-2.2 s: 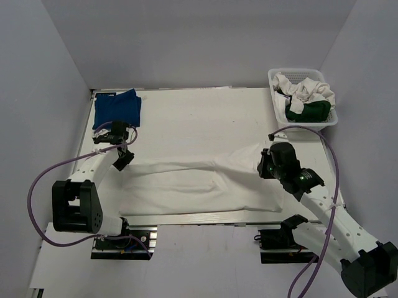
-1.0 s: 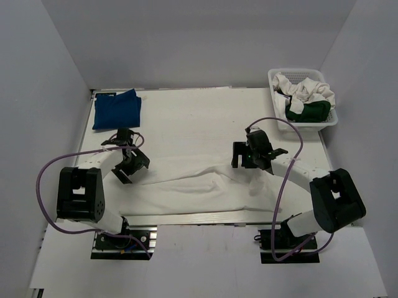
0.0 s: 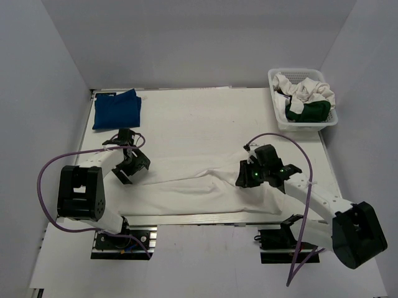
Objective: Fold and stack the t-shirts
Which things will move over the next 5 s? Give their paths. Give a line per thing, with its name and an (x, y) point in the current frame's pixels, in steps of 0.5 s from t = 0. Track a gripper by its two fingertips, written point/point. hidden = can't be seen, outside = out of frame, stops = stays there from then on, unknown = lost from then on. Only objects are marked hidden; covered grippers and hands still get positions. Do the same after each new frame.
white t-shirt with red Coca-Cola print: (202, 185) (202, 185) (202, 184) (202, 185) (202, 185) (199, 173) (193, 158) (195, 158) (195, 158) (198, 160) (198, 161)
robot's left gripper: (131, 182)/(146, 169) (130, 182)/(145, 169) (130, 181)/(145, 168) (128, 181)/(143, 168) (138, 175)/(155, 165) (145, 179)/(164, 173) (154, 184)/(172, 176) (167, 201)/(187, 196) (170, 189)/(191, 189) (177, 199)/(197, 204) (180, 167)/(203, 168)
robot's right gripper: (236, 184)/(240, 183) (232, 187)/(248, 184) (231, 180)/(250, 178) (233, 185)/(253, 182) (234, 181)/(253, 183) (231, 150)/(248, 154) (208, 117)/(223, 118) (195, 109)/(208, 111) (203, 112)/(218, 111) (209, 129)/(225, 128) (233, 97)/(252, 99)

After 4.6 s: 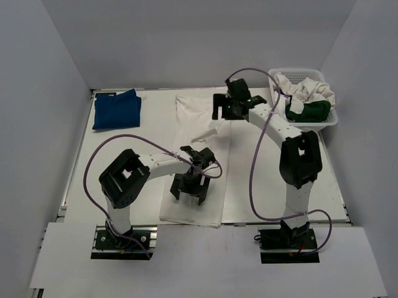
white t-shirt with red Coca-Cola print: (198, 161) (198, 161) (198, 161) (198, 161) (199, 159) (201, 148) (201, 138) (201, 135) (201, 135) (201, 135) (201, 139)
robot's left gripper: (179, 199)/(199, 204) (176, 166)/(198, 167) (144, 201)/(166, 197) (151, 221)/(166, 213) (166, 216)/(166, 216) (177, 180)/(177, 180) (176, 145)/(176, 145) (173, 134)/(185, 129) (155, 144)/(173, 136) (162, 169)/(177, 163) (174, 171)/(174, 171)
robot's right gripper: (213, 118)/(230, 118) (237, 98)/(256, 101) (220, 174)/(236, 170) (211, 225)/(221, 209) (218, 215)/(218, 215) (221, 185)/(221, 185) (222, 147)/(222, 147) (218, 139)/(228, 138) (214, 138)/(232, 137) (217, 168)/(232, 171) (222, 170)/(222, 170)

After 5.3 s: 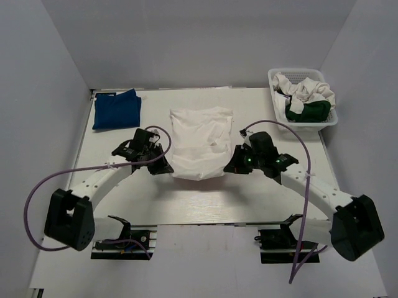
white t-shirt with red Coca-Cola print: (201, 143) (202, 135) (203, 130) (203, 126) (203, 126) (203, 126) (204, 127) (193, 124) (177, 121) (151, 110) (132, 102)
robot's left gripper: (173, 171)/(173, 171) (178, 131)/(178, 131) (177, 111)/(177, 111) (181, 106)/(181, 106) (171, 111)/(186, 102) (171, 123)/(186, 119) (183, 125)/(189, 124) (182, 123)/(182, 123) (160, 109)/(160, 109) (136, 94)/(137, 94) (115, 85)/(116, 85)
robot's right gripper: (225, 169)/(225, 169) (227, 137)/(227, 137) (229, 113)/(229, 113) (229, 107)/(229, 107) (224, 101)/(237, 107) (218, 120)/(232, 123) (226, 118)/(241, 121) (241, 124)/(258, 127) (250, 124)/(268, 127) (250, 126)/(269, 128) (248, 129)/(266, 132)

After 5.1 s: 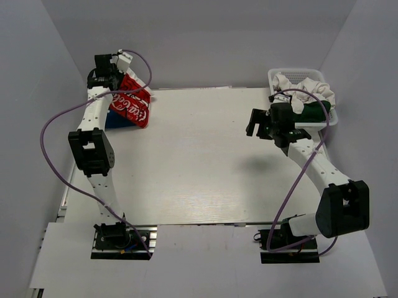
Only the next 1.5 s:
white t-shirt with red Coca-Cola print: (131, 101) (121, 102) (115, 104) (113, 104)
robot's left gripper: (112, 84)/(112, 84) (94, 90)/(98, 92) (79, 94)/(98, 94) (126, 117)/(143, 111)
robot's right gripper: (247, 129)/(266, 131) (244, 128)/(262, 130) (243, 126)/(261, 128) (246, 139)/(264, 142)

